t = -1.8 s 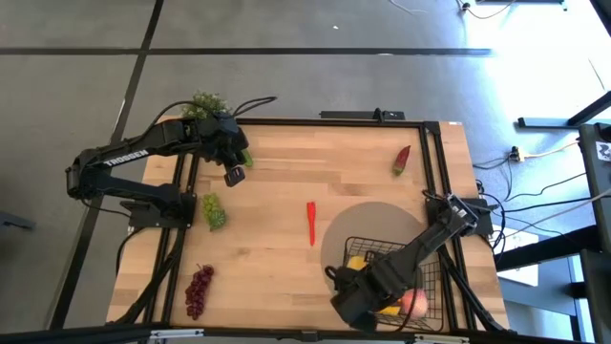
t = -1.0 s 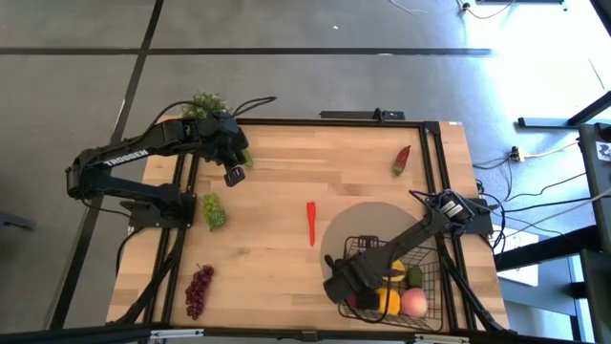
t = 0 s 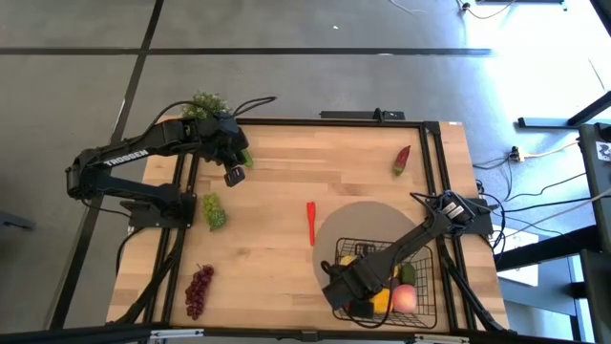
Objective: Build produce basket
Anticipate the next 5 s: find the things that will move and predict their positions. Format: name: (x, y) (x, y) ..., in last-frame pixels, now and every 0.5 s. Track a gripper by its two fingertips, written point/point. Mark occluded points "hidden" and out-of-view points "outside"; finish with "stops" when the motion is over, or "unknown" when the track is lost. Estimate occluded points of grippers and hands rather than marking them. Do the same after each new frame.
robot's right gripper: (363, 285)/(363, 278) (361, 288)/(361, 280) (362, 294)/(362, 285) (359, 297)/(360, 283) (354, 297)/(356, 281) (327, 258)/(336, 245) (303, 210)/(316, 203) (303, 190)/(317, 187) (299, 186)/(312, 185) (306, 201)/(318, 201) (306, 211)/(318, 212)

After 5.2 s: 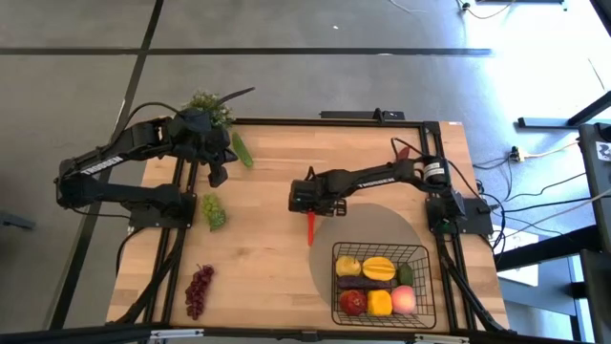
orange-red carrot: (310, 222) (313, 222) (316, 222) (306, 215) (318, 230) (351, 267) (363, 281) (370, 290) (369, 281) (367, 275) (366, 275)
robot's left gripper: (238, 158)/(238, 158) (238, 158)/(238, 158) (238, 158)/(238, 158) (238, 158)/(238, 158) (240, 168)/(240, 168) (241, 171)/(241, 171) (242, 170)/(242, 170) (242, 170)/(242, 170) (242, 170)/(242, 170) (235, 173)/(235, 173) (211, 195)/(211, 195)
robot's right gripper: (306, 212)/(318, 213) (310, 212)/(321, 214) (314, 213)/(318, 213) (299, 205)/(302, 204) (305, 219)/(308, 216) (336, 260)/(339, 256) (358, 281)/(360, 278) (361, 290)/(363, 284) (352, 285)/(355, 274) (348, 281)/(352, 270) (330, 248)/(335, 236)

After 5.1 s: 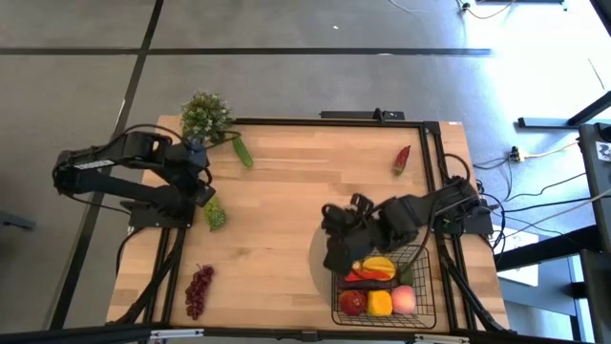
robot's left gripper: (207, 197)/(207, 197) (203, 203)/(203, 203) (203, 204)/(203, 204) (204, 202)/(204, 202) (204, 202)/(204, 202) (203, 204)/(203, 204) (202, 209)/(202, 209) (202, 212)/(202, 212) (206, 213)/(214, 217) (209, 220)/(219, 230) (191, 248)/(205, 256)
robot's right gripper: (329, 240)/(334, 228) (325, 221)/(328, 209) (316, 203)/(321, 191) (311, 188)/(315, 177) (291, 198)/(294, 186) (288, 196)/(290, 184) stops

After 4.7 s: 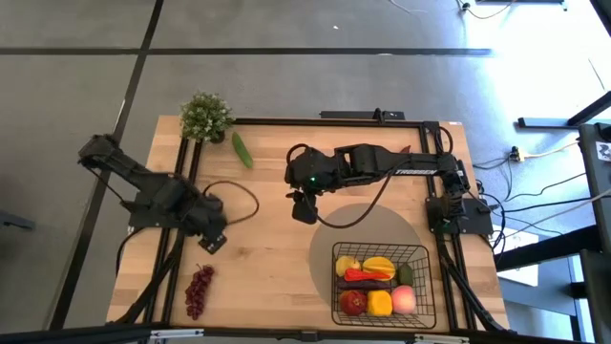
purple grape bunch: (199, 291) (199, 291) (199, 291) (199, 291) (199, 291) (199, 291) hidden hidden hidden (230, 208) (240, 203)
robot's left gripper: (202, 232)/(213, 242) (190, 261)/(204, 269) (189, 275)/(204, 281) (191, 275)/(205, 281) (193, 275)/(206, 279) (198, 275)/(204, 278) (206, 261)/(207, 261) (217, 245)/(217, 246) (227, 226)/(227, 226) (235, 206)/(235, 207) (249, 199)/(249, 199)
robot's right gripper: (288, 196)/(290, 184) (287, 195)/(289, 184) (287, 195)/(289, 184) (287, 195)/(289, 184) (286, 195)/(289, 184) (286, 195)/(289, 184) (286, 195)/(289, 184) (286, 195)/(288, 184) (280, 194)/(283, 183) (273, 197)/(276, 185) (268, 203)/(268, 190)

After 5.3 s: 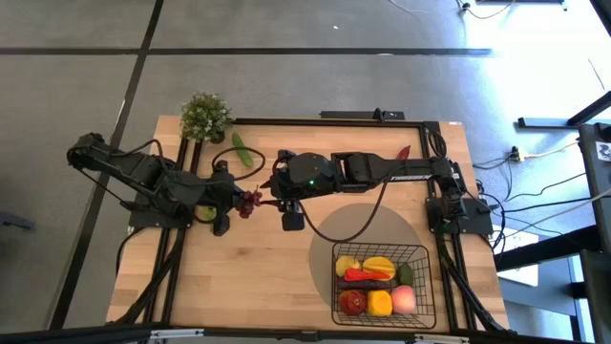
purple grape bunch: (247, 203) (253, 202) (257, 202) (258, 201) (258, 201) (259, 201) (263, 204) (271, 209) (289, 208) (333, 203) (350, 239)
robot's left gripper: (253, 201)/(253, 201) (258, 199)/(258, 199) (262, 199)/(262, 199) (263, 200)/(263, 200) (263, 200)/(263, 200) (263, 196)/(263, 201) (263, 196)/(264, 204) (255, 216)/(254, 223) (246, 213)/(245, 220) (233, 204)/(233, 211) (230, 203)/(230, 210)
robot's right gripper: (262, 202)/(261, 189) (259, 204)/(258, 190) (257, 203)/(256, 190) (260, 201)/(259, 193) (261, 200)/(260, 194) (261, 198)/(261, 197) (264, 199)/(264, 199) (267, 199)/(267, 199) (288, 199)/(288, 199) (334, 195)/(334, 195) (354, 230)/(354, 230)

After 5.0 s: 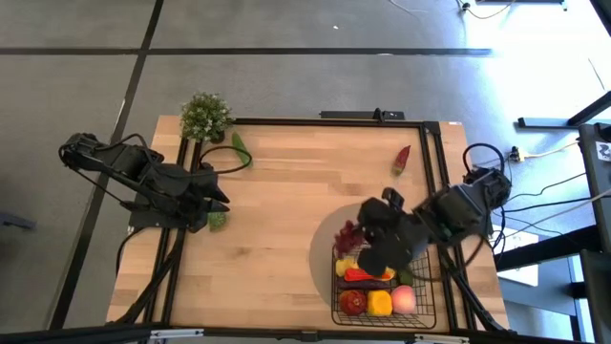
orange-red carrot: (366, 275) (366, 275) (366, 275) (375, 283) (379, 286) stops
purple grape bunch: (350, 239) (361, 265) (379, 273) hidden hidden hidden hidden hidden hidden hidden hidden
robot's left gripper: (230, 203)/(230, 210) (230, 203)/(230, 210) (230, 203)/(230, 210) (230, 203)/(230, 210) (230, 203)/(230, 210) (230, 203)/(231, 209) (231, 201)/(231, 208) (231, 201)/(231, 208) (231, 201)/(231, 208) (218, 200)/(222, 204) (203, 208)/(209, 210)
robot's right gripper: (354, 230)/(354, 230) (366, 258)/(366, 258) (382, 270)/(382, 270) (395, 278)/(396, 278) (403, 276)/(403, 276) (404, 280)/(404, 280) (404, 270)/(404, 270) (405, 272)/(407, 270) (399, 263)/(406, 255) (380, 257)/(387, 249) (358, 229)/(364, 219)

